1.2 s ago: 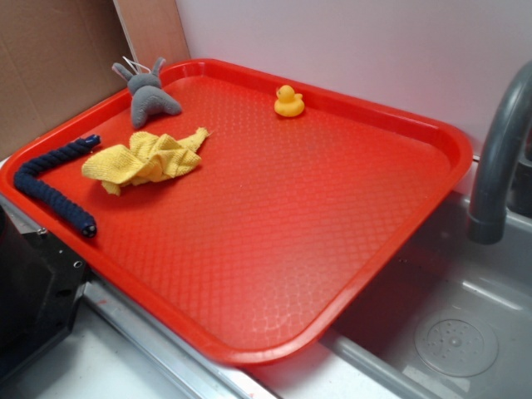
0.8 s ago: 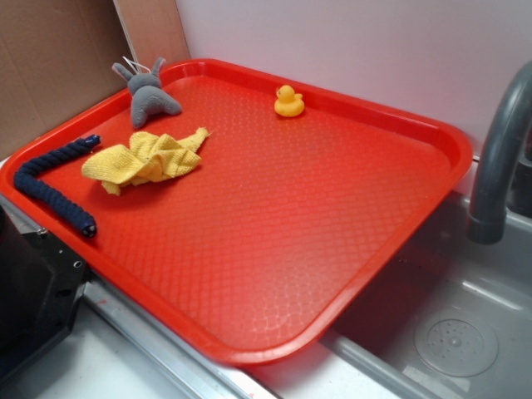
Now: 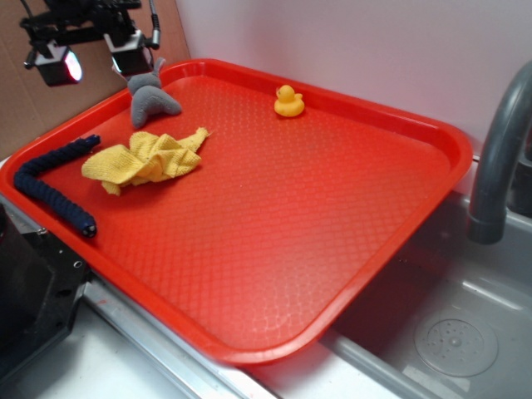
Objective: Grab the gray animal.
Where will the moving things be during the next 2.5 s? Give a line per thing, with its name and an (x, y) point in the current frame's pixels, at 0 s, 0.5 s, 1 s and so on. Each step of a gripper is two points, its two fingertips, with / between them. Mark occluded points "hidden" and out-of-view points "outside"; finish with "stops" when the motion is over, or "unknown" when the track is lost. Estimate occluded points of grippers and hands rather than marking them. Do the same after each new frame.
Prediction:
gray plush bunny: (149, 96) (153, 95) (148, 98) (122, 57) (101, 13) (97, 15)
black robot gripper: (73, 75)/(121, 67) (114, 86)/(154, 80) (131, 94)/(165, 91) (116, 53)/(144, 51) (108, 14)/(132, 9) (108, 19)/(130, 13)

